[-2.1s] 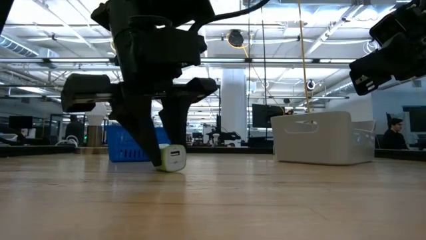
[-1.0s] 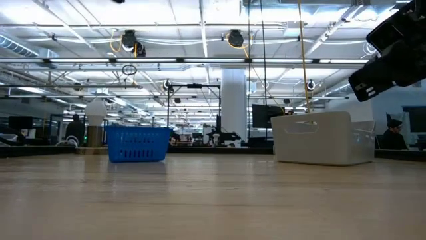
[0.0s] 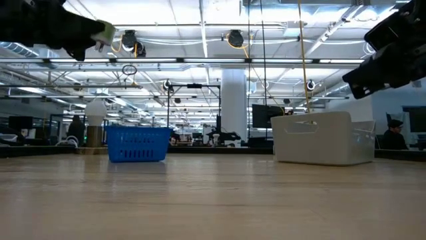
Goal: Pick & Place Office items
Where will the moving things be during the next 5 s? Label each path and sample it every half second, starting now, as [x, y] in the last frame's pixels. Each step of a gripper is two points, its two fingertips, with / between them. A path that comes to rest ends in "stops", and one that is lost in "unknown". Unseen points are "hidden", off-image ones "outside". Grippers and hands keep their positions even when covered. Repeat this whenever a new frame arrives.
white and green USB charger: [104, 33] [129, 10] hidden hidden hidden hidden hidden hidden hidden hidden hidden
robot's left gripper: [110, 34]/[105, 28] [127, 7]/outside outside outside outside outside outside outside outside outside outside
robot's right gripper: [342, 85]/[342, 85] [340, 88]/[340, 88] [324, 74]/[324, 74] [308, 21]/[308, 21] outside outside outside [220, 9]/outside [221, 3]/outside outside outside

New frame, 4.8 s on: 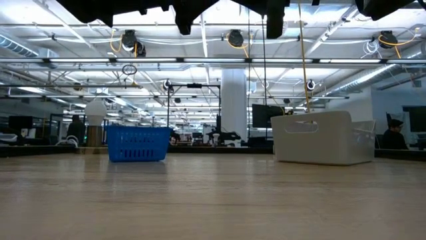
white and green USB charger: hidden hidden hidden hidden hidden [357, 17] [345, 11] [319, 25] [322, 78] [324, 110] hidden
robot's left gripper: outside outside outside [121, 27]/[121, 27] [117, 31]/[116, 30] [118, 28]/[116, 27] stops
robot's right gripper: outside outside outside outside [361, 16]/[350, 22] [364, 37]/[353, 42] [350, 17]/[344, 22] [324, 36]/[322, 38] [324, 94]/[323, 95] [328, 127]/[325, 126] [329, 135]/[326, 133]

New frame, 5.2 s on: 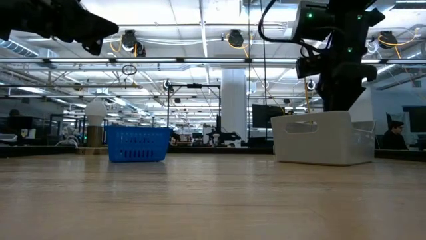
robot's left gripper: [118, 28]/[117, 27] [117, 46]/[116, 46] [99, 5]/[99, 5] [103, 27]/[103, 27] [107, 48]/[107, 48] [110, 63]/[110, 63] [110, 49]/[109, 49] [110, 49]/[110, 48] [114, 56]/[114, 56] stops
robot's right gripper: [328, 133]/[324, 131] [296, 68]/[293, 72] [307, 23]/[306, 23] [325, 47]/[325, 47] [326, 67]/[326, 67] [324, 83]/[324, 83] [320, 85]/[320, 85] [320, 86]/[320, 86] [320, 90]/[320, 90] stops

